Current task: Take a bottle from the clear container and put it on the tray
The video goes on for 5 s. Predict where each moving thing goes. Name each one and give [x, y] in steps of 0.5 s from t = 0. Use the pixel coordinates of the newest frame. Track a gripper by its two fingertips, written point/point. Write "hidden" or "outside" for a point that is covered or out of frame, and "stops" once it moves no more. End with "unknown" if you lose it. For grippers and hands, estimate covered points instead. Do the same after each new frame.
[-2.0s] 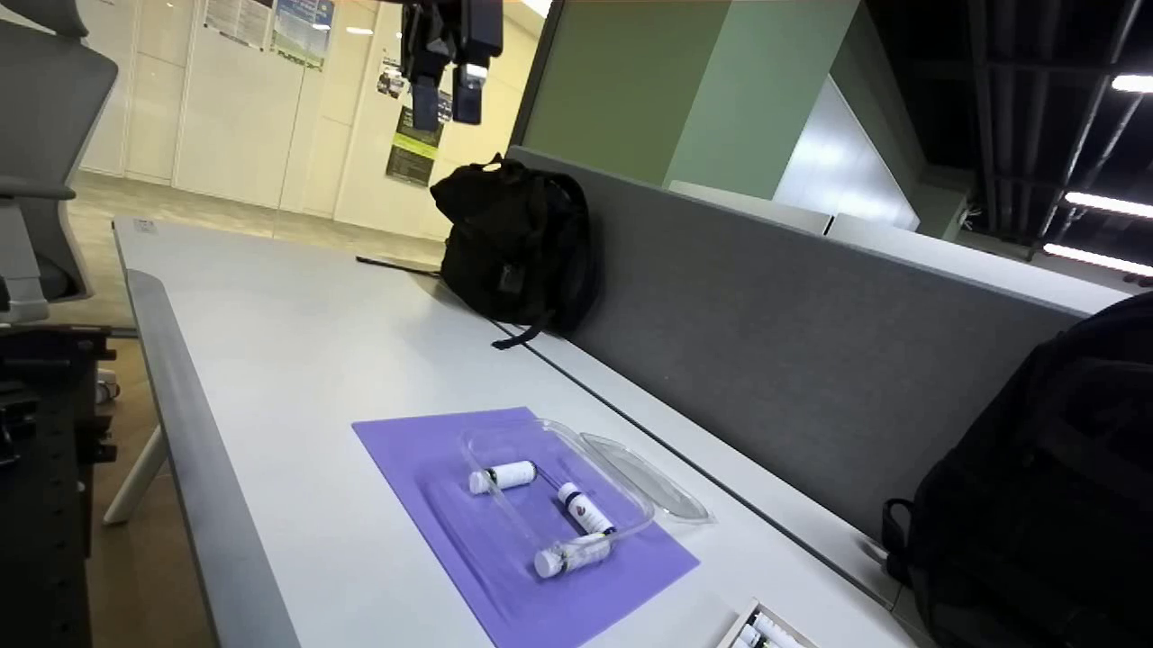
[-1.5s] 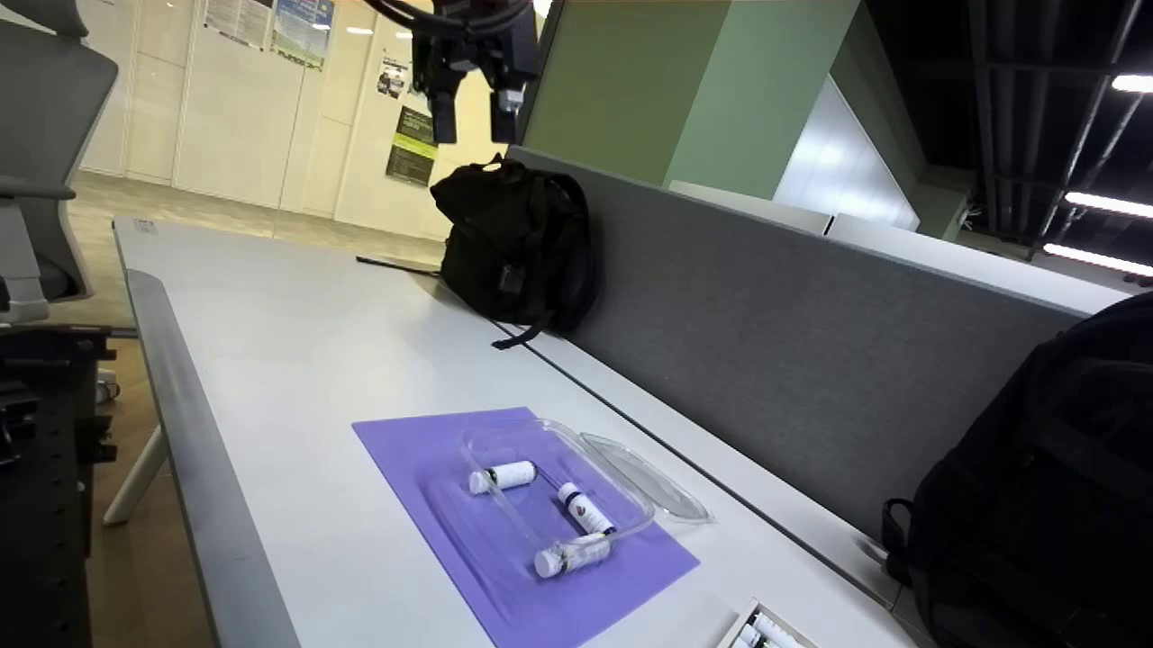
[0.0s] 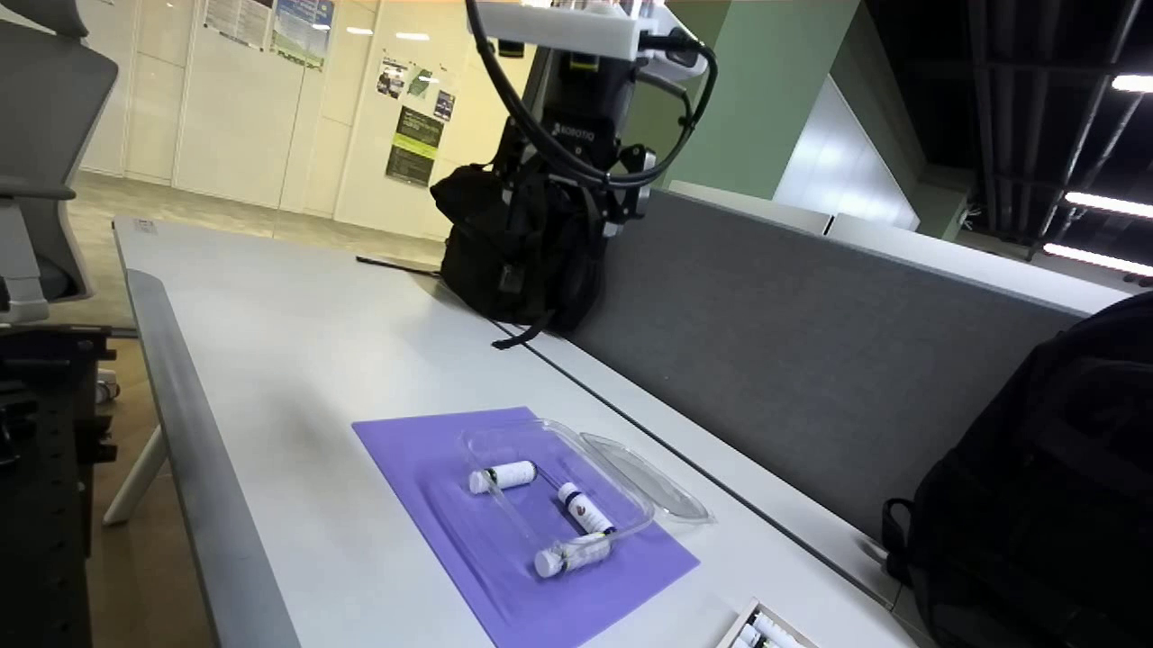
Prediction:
small white bottle: [584, 511] [584, 511] [584, 511] [584, 511] [584, 511] [581, 512] [575, 512] [572, 510] [570, 508] [568, 506] [560, 498]
small white bottle: [573, 554] [573, 554] [573, 554] [573, 554] [571, 553] [564, 551] [556, 550] [553, 548] [549, 545] [544, 542] [538, 534]
clear plastic container: [550, 495] [550, 495] [550, 495] [550, 495] [548, 494] [543, 492] [538, 491] [536, 490] [533, 486] [530, 483] [525, 476]
gripper: [594, 258]/[518, 232] [602, 369]/[532, 335] [581, 458]/[516, 416] [570, 487]/[508, 443] [555, 495]/[498, 450] [547, 508]/[491, 461] [535, 507]/[494, 472] [522, 502]/[508, 489] [535, 507]/[497, 470] [545, 494]/[498, 441] [532, 489]/[488, 437]

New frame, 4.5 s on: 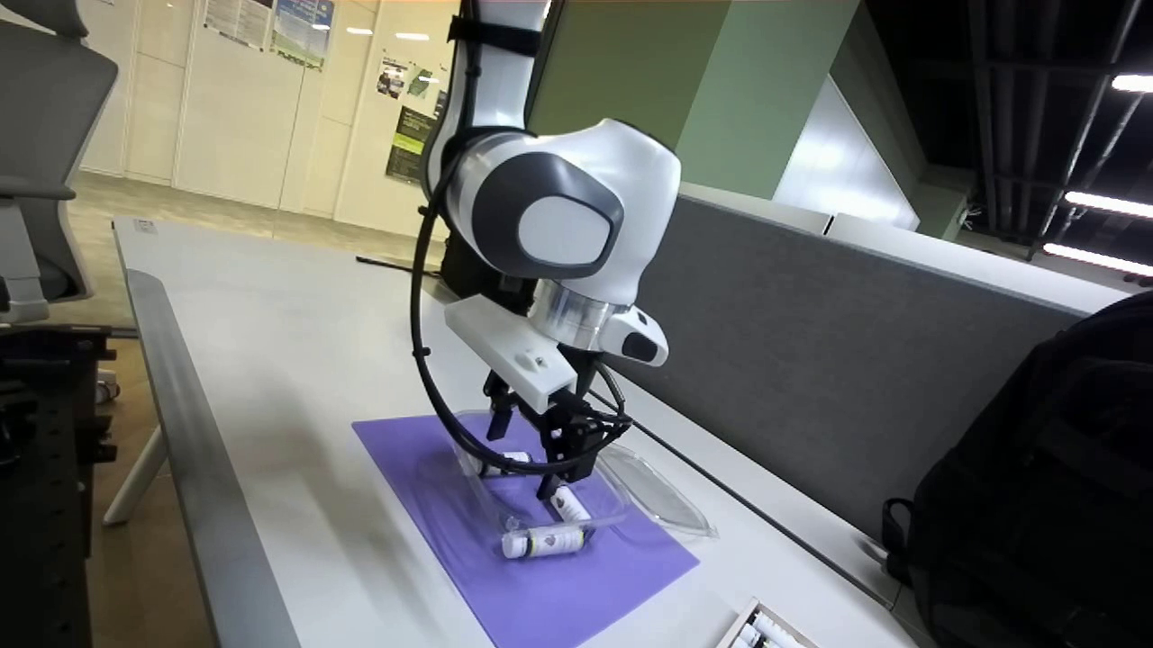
small white bottle: [495, 464] [490, 458] [489, 456] [494, 458] [503, 464] [535, 413] [605, 410] [618, 479] [620, 483] [645, 524] hidden
gripper: [545, 493]/[497, 441] [532, 490]/[487, 437] [514, 506]/[473, 450] [507, 509]/[473, 462] [494, 483]/[480, 466] [523, 420]/[510, 406] [588, 406]/[577, 391] [585, 480]/[581, 458] [584, 480]/[580, 458] [613, 523]/[618, 497] [677, 646]/[687, 614]

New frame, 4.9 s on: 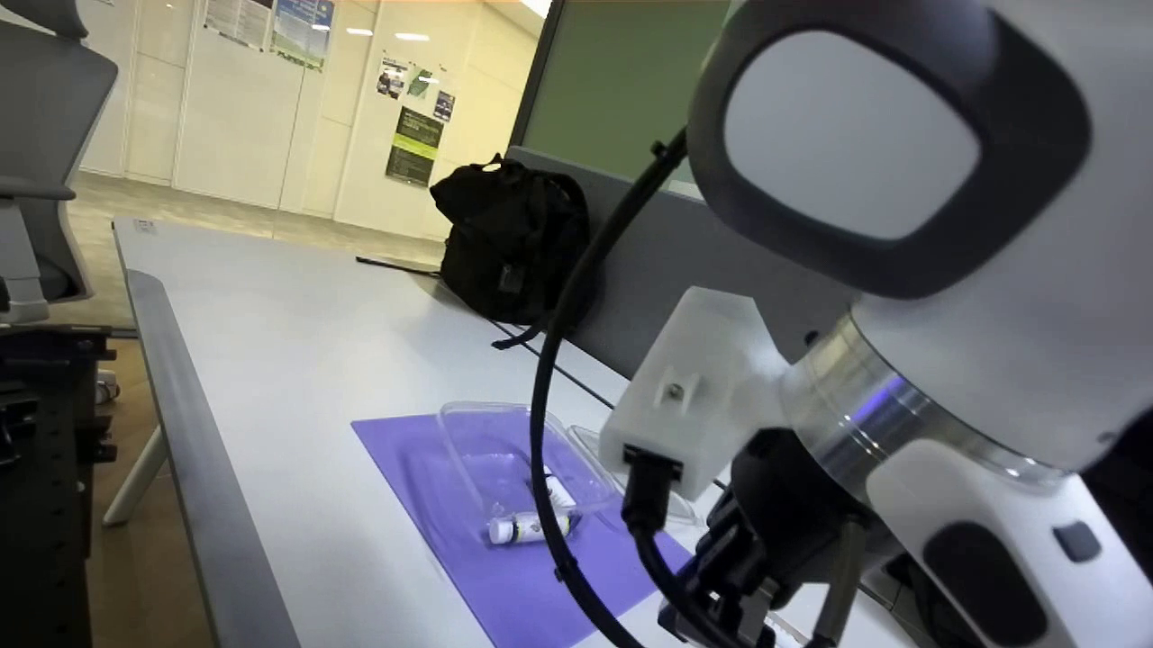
gripper: [671, 629]/[680, 597] outside/[691, 632] outside outside outside outside outside outside outside outside outside

